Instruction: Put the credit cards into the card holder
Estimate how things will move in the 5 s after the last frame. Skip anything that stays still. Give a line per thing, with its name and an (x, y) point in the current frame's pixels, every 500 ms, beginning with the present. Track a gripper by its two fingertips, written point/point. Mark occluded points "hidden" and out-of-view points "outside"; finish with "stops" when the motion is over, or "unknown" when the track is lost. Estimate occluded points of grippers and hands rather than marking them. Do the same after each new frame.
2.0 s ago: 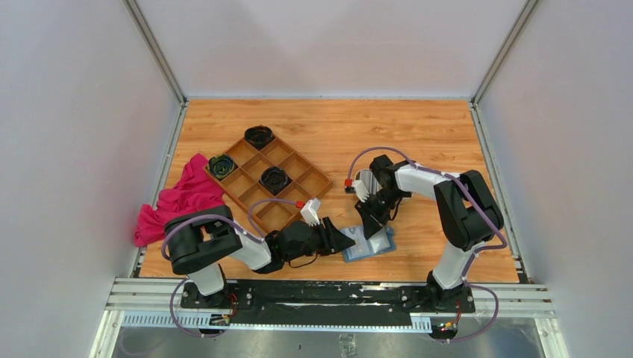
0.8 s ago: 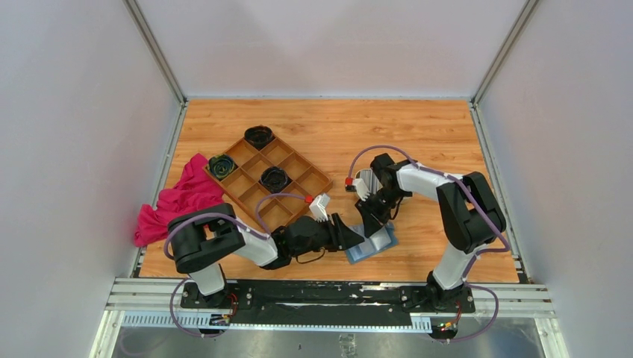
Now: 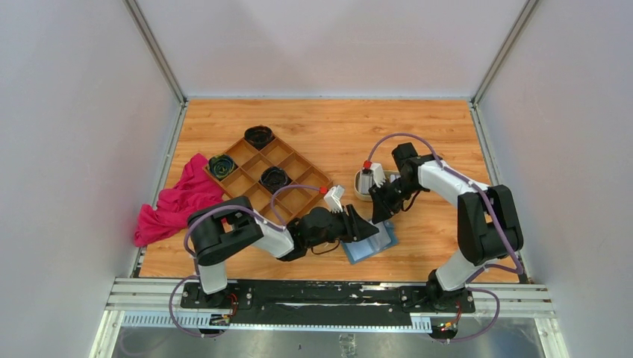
robot's left gripper: (371, 229)/(378, 229) (369, 231)/(376, 231) (368, 230)/(375, 230) (364, 227)/(370, 228) (341, 222)/(348, 225) (289, 206)/(313, 217) (273, 208)/(300, 216) stops
robot's right gripper: (373, 222)/(375, 220) (373, 221)/(376, 218) (383, 209)/(387, 205) (383, 218)/(384, 216) (382, 218)/(385, 215) (383, 183)/(392, 174) (374, 177)/(386, 173) (375, 173)/(388, 170) (376, 172)/(390, 170) (376, 180)/(386, 178) (376, 181)/(386, 179)

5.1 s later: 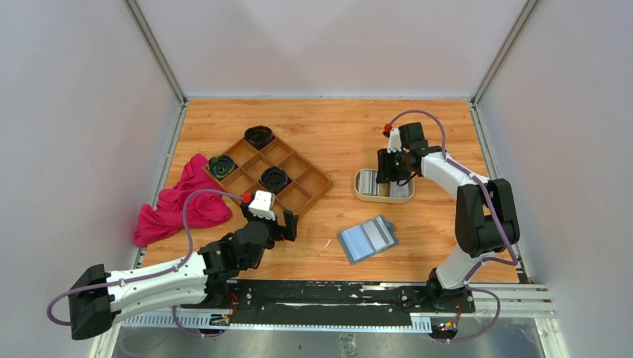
robot's right gripper: (378, 181)/(387, 179) (386, 178)/(394, 178) (394, 179)/(399, 179) (385, 185)/(390, 185) (388, 186)/(389, 186) (390, 184)/(393, 185) (388, 185)/(391, 186) (388, 186)/(389, 187) (390, 185)/(392, 186) (393, 184)/(394, 185) (386, 185)/(389, 187)

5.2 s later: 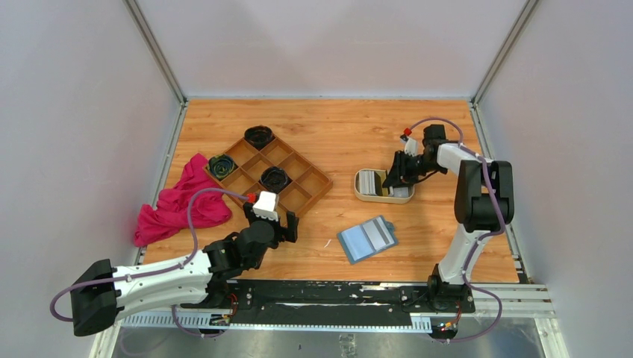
robot's right gripper: (384, 186)/(387, 187) (391, 185)/(391, 185) (390, 184)/(391, 185) (391, 182)/(392, 183) (394, 180)/(395, 181) (396, 181)/(396, 181) (398, 181)/(398, 181) (401, 179)/(401, 179) (405, 177)/(405, 177) (412, 178)/(412, 178) (413, 181)/(414, 181)

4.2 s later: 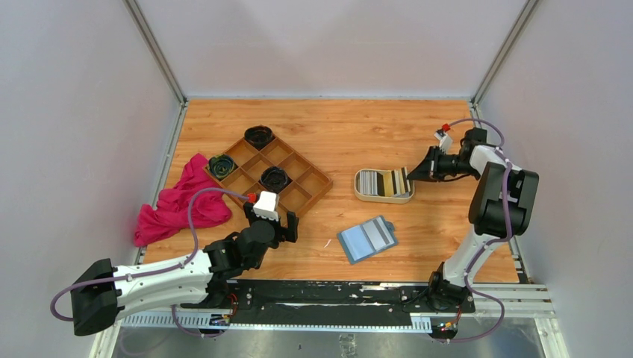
robot's right gripper: (408, 177)/(408, 177) (414, 180)/(414, 180) (411, 181)/(412, 182) (404, 184)/(409, 186) (404, 184)/(410, 185) (401, 185)/(407, 185) (398, 186)/(406, 186) (400, 185)/(410, 183) (397, 187)/(406, 185) stops

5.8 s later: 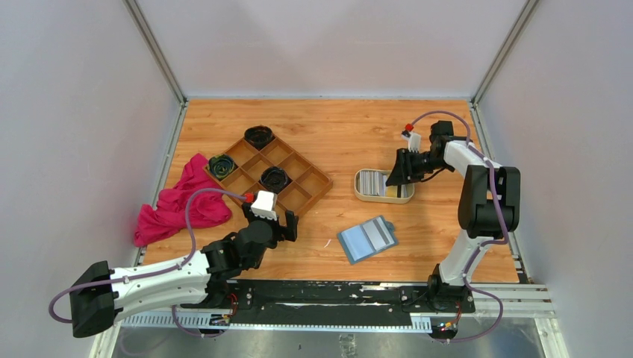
robot's right gripper: (387, 184)/(392, 184) (372, 188)/(381, 186) (376, 187)/(387, 185) (389, 181)/(396, 180) (406, 177)/(410, 177) (399, 183)/(403, 183) stops

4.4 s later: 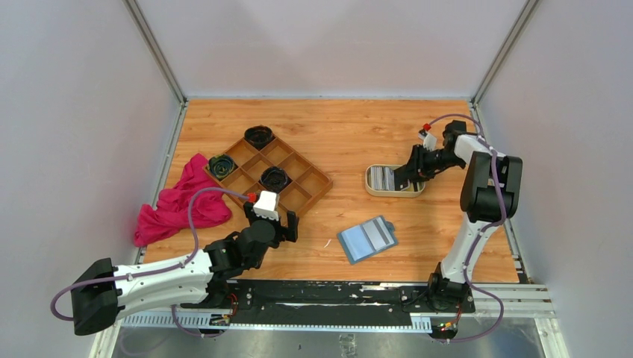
robot's right gripper: (398, 180)/(402, 182) (400, 181)/(400, 181) (404, 177)/(405, 178) (402, 179)/(403, 180) (404, 178)/(405, 180) (406, 178)/(407, 179) (408, 177)/(408, 179) (410, 178)/(411, 179) stops

